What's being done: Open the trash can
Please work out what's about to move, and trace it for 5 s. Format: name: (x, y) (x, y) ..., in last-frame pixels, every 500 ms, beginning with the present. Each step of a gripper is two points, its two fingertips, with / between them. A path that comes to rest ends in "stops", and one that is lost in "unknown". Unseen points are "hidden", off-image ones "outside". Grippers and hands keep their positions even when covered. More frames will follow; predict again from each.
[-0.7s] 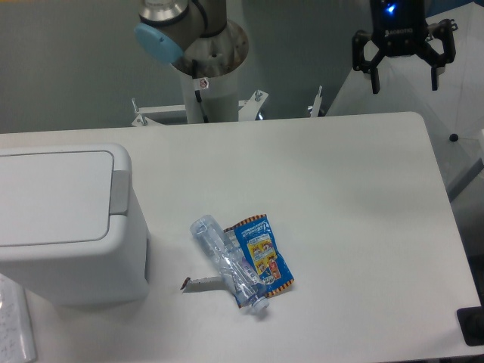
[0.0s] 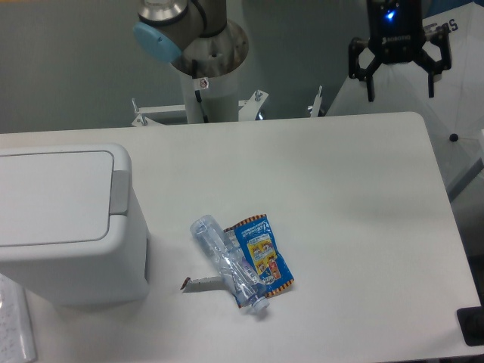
gripper: (433, 92)/(376, 97) (410, 127)/(353, 136) (335, 158)/(281, 165) (285, 174)/(232, 179) (262, 189)/(209, 193) (227, 192)/(172, 192) (201, 194)/(145, 192) (189, 192)/(132, 190) (186, 194)/(130, 191) stops

